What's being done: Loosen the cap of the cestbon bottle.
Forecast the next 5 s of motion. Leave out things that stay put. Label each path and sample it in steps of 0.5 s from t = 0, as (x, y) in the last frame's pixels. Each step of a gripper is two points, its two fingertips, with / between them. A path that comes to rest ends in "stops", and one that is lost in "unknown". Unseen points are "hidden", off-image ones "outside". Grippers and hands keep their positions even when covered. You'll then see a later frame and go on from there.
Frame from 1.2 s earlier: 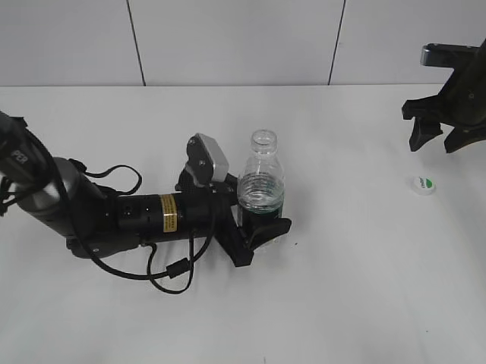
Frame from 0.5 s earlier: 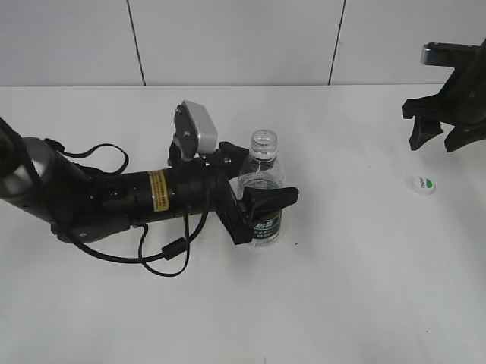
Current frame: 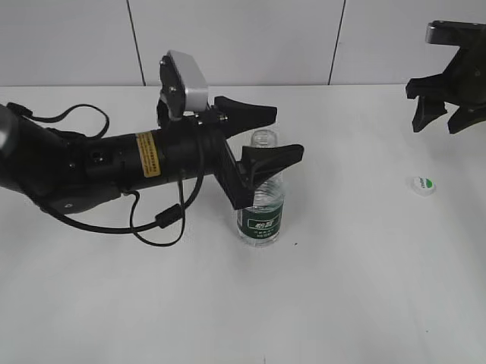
robot's left gripper: (285, 120)/(302, 148) (258, 71)/(279, 99) (139, 30)/(167, 55) (39, 69)/(75, 78) (51, 93)/(83, 98) (36, 121)/(70, 125) (18, 135)/(55, 137) outside outside outside outside
robot's right gripper: (417, 131)/(448, 131) (421, 131)/(452, 131) (431, 130)/(463, 131) (443, 135)/(477, 136) (460, 133)/outside outside outside outside stops

